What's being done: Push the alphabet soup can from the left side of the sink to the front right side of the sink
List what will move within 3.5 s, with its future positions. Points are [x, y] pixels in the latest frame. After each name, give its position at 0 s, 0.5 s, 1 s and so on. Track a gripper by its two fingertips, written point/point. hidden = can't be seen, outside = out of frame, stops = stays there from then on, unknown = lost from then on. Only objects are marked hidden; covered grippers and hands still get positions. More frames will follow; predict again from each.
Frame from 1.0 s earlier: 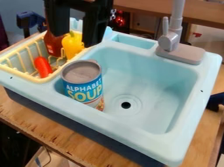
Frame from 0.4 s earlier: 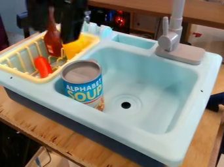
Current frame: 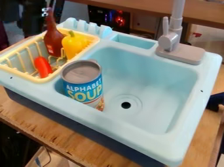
alphabet soup can: [83, 88] [83, 88] [83, 88] [84, 88] [89, 90] [107, 96] [125, 103] [143, 109]
black robot gripper: [10, 22]/[32, 36] [14, 36]/[35, 48] [28, 48]/[47, 61] [40, 53]/[58, 68] [38, 60]/[57, 77] [48, 55]/[70, 73] [58, 50]/[83, 70] [68, 45]/[95, 66]

